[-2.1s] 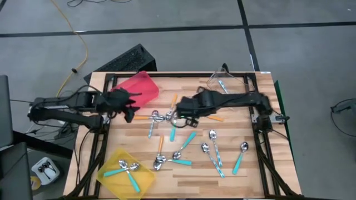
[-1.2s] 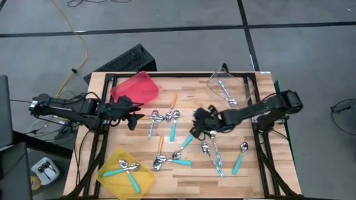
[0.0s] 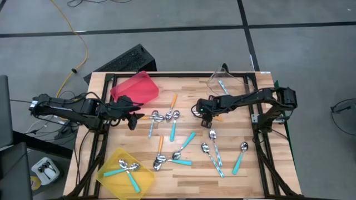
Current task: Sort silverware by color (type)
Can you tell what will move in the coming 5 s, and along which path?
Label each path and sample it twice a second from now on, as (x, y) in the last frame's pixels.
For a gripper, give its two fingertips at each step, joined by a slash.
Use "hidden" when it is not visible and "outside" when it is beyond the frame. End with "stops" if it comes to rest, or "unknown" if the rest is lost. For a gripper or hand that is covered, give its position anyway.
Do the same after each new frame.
orange-handled spoon: (208, 116) (208, 116) (207, 117) hidden (159, 94) (141, 87) (143, 83) (142, 83) (140, 86) (138, 88) (136, 90)
robot's left gripper: (140, 108)/(143, 114) (140, 108)/(143, 114) (140, 108)/(143, 114) (135, 104)/(138, 110) (125, 95)/(127, 101) stops
robot's right gripper: (203, 117)/(205, 112) (203, 118)/(205, 114) (203, 117)/(204, 116) (185, 107)/(185, 107) (153, 92)/(153, 92) (136, 85)/(136, 85) (137, 82)/(137, 81) (139, 82)/(139, 82) (140, 84)/(141, 83) (140, 85)/(142, 83) (147, 84)/(148, 79)

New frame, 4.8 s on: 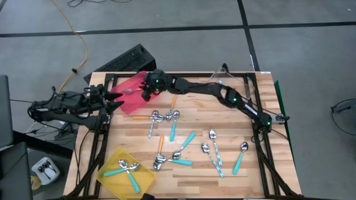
robot's right gripper: (139, 86)/(141, 83) (166, 90)/(166, 85) (170, 105)/(169, 101) (170, 112)/(168, 108) (168, 117)/(167, 112) (173, 118)/(173, 113) (190, 103)/(190, 98) (187, 115)/(187, 110) (170, 123)/(171, 114) stops

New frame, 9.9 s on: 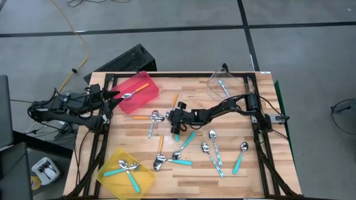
robot's left gripper: (120, 93)/(124, 98) (120, 93)/(124, 98) (120, 93)/(124, 98) (120, 93)/(124, 98) (120, 93)/(123, 99) (120, 93)/(123, 99) (120, 93)/(123, 99) (120, 93)/(123, 99) (120, 92)/(123, 98) (119, 91)/(123, 97) (112, 88)/(115, 94)
robot's right gripper: (168, 119)/(170, 114) (170, 117)/(170, 117) (169, 117)/(169, 117) (158, 112)/(158, 112) (157, 111)/(157, 111) (157, 111)/(157, 111) (155, 110)/(155, 110) (149, 106)/(149, 106) (147, 103)/(147, 103) (143, 91)/(143, 91) (141, 77)/(141, 77)

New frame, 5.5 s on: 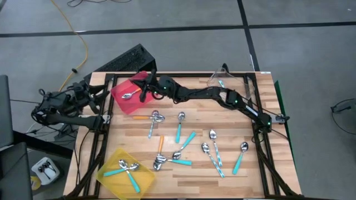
robot's left gripper: (107, 86)/(110, 92) (107, 86)/(110, 92) (108, 89)/(111, 94) (110, 91)/(113, 96) (116, 95)/(118, 100) stops
robot's right gripper: (133, 81)/(133, 81) (136, 83)/(137, 81) (139, 90)/(140, 86) (188, 109)/(188, 104) (197, 129)/(196, 124) (198, 129)/(197, 125) (201, 132)/(201, 128) (216, 136)/(218, 134) (217, 140)/(220, 138) (221, 138)/(224, 136) (219, 144)/(222, 140)

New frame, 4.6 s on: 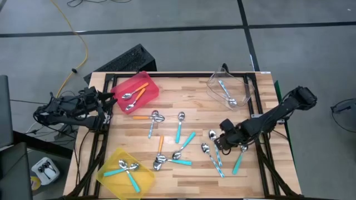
blue-and-white patterned spoon: (216, 147) (216, 147) (216, 147) (218, 146) (219, 145) (203, 135) (193, 125) (186, 116) (191, 106) (214, 94) (227, 87)
robot's right gripper: (221, 139)/(224, 137) (217, 144)/(221, 140) (213, 146)/(218, 142) (216, 145)/(218, 144) (215, 143)/(215, 143) (202, 134)/(203, 133) (177, 120)/(178, 120) (174, 115)/(174, 114) (182, 93)/(183, 92) (220, 74)/(220, 73) (227, 81)/(228, 80)

